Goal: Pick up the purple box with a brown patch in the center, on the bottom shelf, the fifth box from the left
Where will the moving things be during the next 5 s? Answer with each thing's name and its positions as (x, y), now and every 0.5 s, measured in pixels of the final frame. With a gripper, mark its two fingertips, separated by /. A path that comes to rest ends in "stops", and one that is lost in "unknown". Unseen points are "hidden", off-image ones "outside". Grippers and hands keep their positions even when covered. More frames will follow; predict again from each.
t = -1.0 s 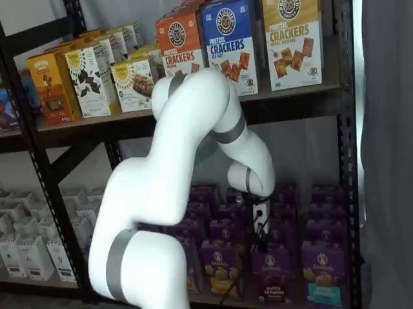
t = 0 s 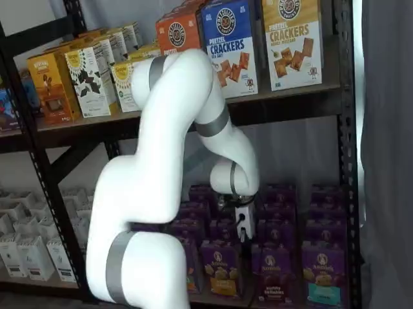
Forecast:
gripper: (247, 256)/(251, 235) (254, 253)/(257, 233) (259, 257)/(262, 238) (264, 258)/(266, 239) (267, 263)/(269, 244) (268, 265)/(270, 247) (268, 265)/(269, 251) (268, 265)/(269, 254) (268, 264)/(269, 257) (269, 265)/(269, 258) (264, 262)/(265, 255)

